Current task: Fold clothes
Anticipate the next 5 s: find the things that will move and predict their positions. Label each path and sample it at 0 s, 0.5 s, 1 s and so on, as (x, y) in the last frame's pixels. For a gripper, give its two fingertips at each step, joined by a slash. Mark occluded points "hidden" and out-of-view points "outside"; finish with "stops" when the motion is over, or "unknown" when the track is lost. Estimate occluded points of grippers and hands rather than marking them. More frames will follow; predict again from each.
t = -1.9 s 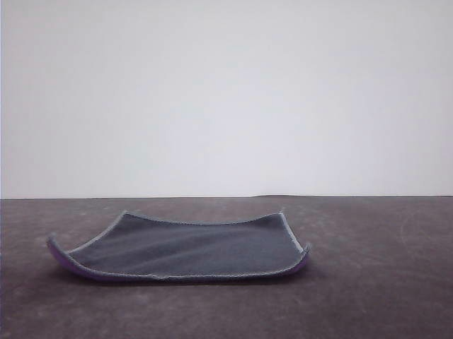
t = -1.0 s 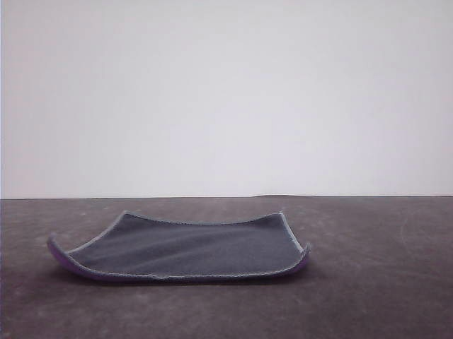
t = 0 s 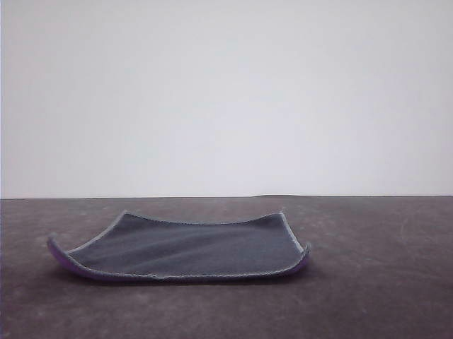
robot's left gripper: outside outside (5, 8)/(5, 8) (62, 127)/(62, 127) (67, 130)/(88, 105) (84, 128)/(103, 104) (106, 210)/(125, 189) (114, 220)/(133, 200) (133, 215)/(149, 195) (144, 206)/(144, 205) (142, 196)/(142, 196)
robot's right gripper: outside outside (398, 72)/(398, 72) (350, 125)/(351, 126) (328, 109)/(364, 139) (311, 118)/(345, 146) (277, 172)/(306, 197) (258, 198)/(287, 224) (241, 198)/(266, 223) (255, 213)/(255, 213) (266, 212)/(266, 212)

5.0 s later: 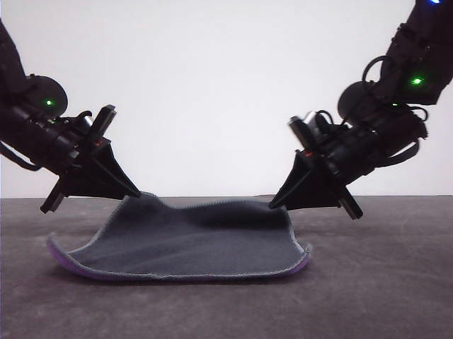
purple and grey cloth: (190, 242) (190, 236) (184, 240) (181, 244) (182, 255) (181, 256) (181, 256) (181, 256) (181, 256) (184, 255) (160, 252)
robot's left gripper: (142, 196)/(142, 196) (119, 210)/(120, 209) (98, 211)/(99, 210) (87, 209)/(88, 208) (72, 222)/(90, 189) (69, 162)/(84, 127) (23, 156)/(46, 130) (25, 156)/(48, 130) stops
robot's right gripper: (266, 212)/(266, 212) (277, 216)/(278, 217) (292, 221)/(292, 222) (282, 222)/(283, 224) (275, 199)/(299, 246) (299, 145)/(322, 185) (397, 165)/(435, 190) (322, 190)/(355, 226) (279, 221)/(313, 258) (266, 250)/(271, 257) (225, 216)/(225, 216)

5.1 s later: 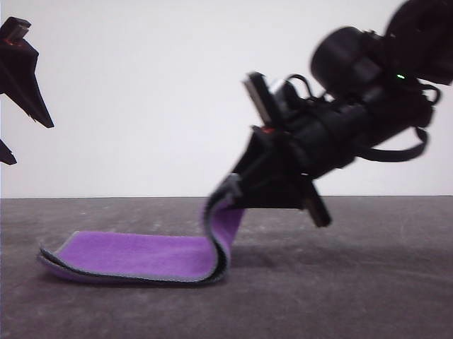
purple and grey cloth: (154, 251) (138, 242) (122, 244) (120, 249) stops
robot's left gripper: (27, 155)/(50, 130) (27, 155)/(50, 130) (27, 155)/(50, 130) (27, 155)/(50, 130) (22, 141)/(45, 115) outside/(21, 91) outside outside outside outside outside
robot's right gripper: (205, 205)/(205, 205) (118, 203)/(118, 203) (77, 195)/(93, 218) (70, 166)/(93, 208) (271, 117)/(298, 137) (415, 84)/(451, 91) (450, 109)/outside outside stops

